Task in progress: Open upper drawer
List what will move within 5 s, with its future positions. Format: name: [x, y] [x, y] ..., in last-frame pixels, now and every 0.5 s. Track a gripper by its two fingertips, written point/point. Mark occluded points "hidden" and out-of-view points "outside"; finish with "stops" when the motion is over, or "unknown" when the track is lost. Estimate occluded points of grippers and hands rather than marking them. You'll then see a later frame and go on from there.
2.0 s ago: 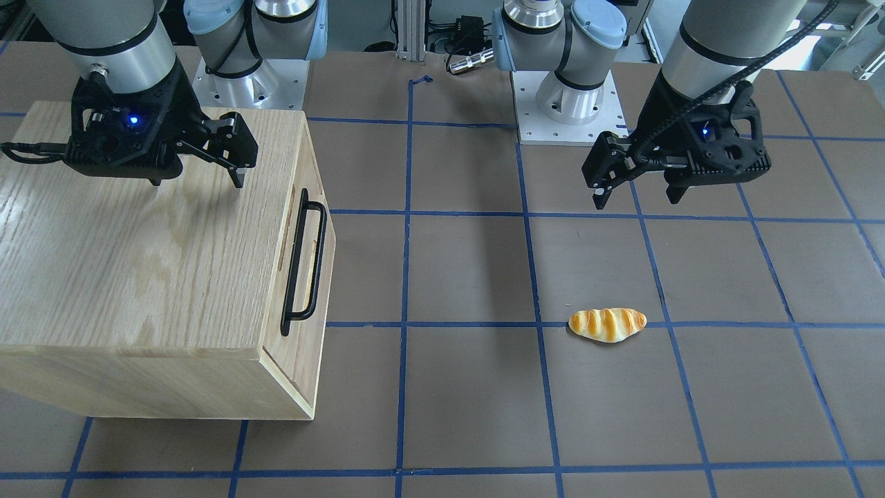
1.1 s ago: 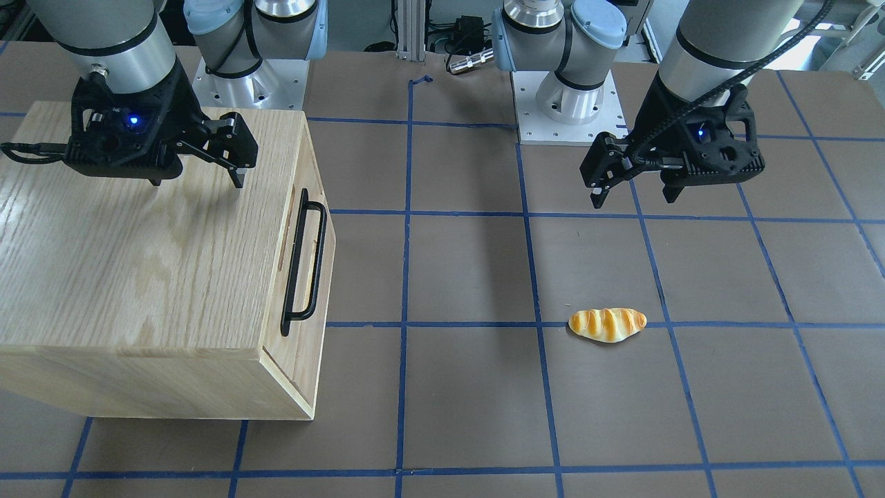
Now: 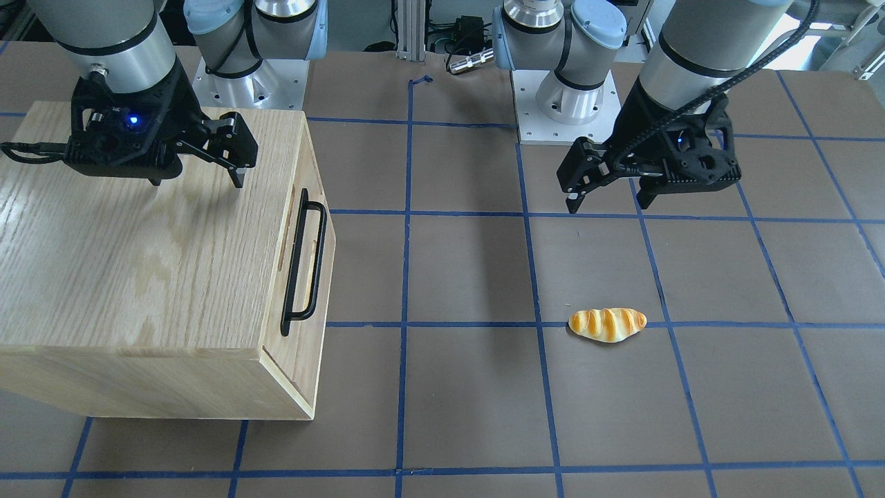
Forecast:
wooden upper drawer with black handle: [299, 257] [299, 257] [299, 257] [299, 257] [299, 257] [300, 257] [301, 257] [302, 257] [307, 258] [311, 259] [317, 259]
robot's left gripper: [639, 205]/[574, 210] [553, 203]/[488, 206] [463, 226]/[398, 226] [400, 247]/[336, 245] [376, 259]/[312, 256] [367, 267]/[304, 263] [371, 270]/[308, 267] [381, 278]/[318, 275] [391, 282]/[328, 280] [409, 289]/[346, 289] [425, 295]/[363, 295]

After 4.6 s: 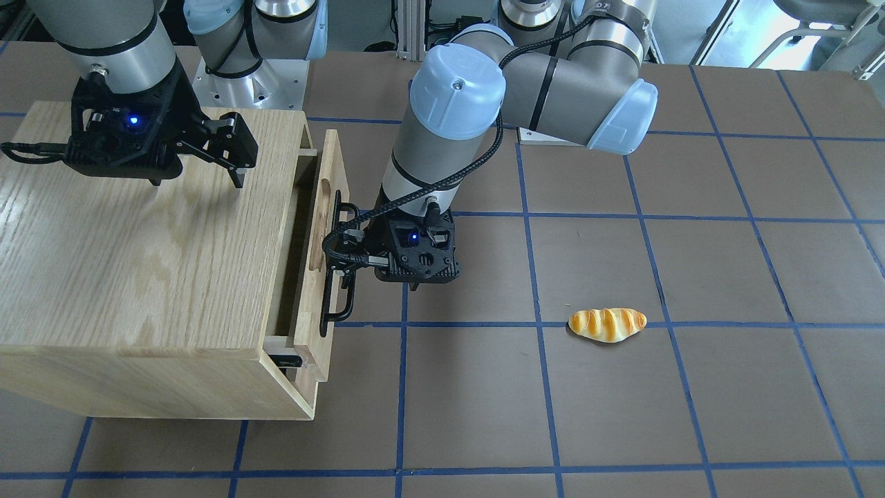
wooden upper drawer with black handle: [312, 259] [319, 259] [325, 260] [330, 261] [334, 262] [338, 263] stops
robot's left gripper: [412, 291]/[349, 290] [428, 296]/[365, 296] [441, 296]/[379, 297] [448, 299]/[387, 300] [458, 303]/[397, 303] [468, 307]/[405, 306] [479, 311]/[417, 311] [480, 308]/[418, 309] [486, 273]/[422, 273] [562, 228]/[493, 226] [662, 203]/[592, 202]

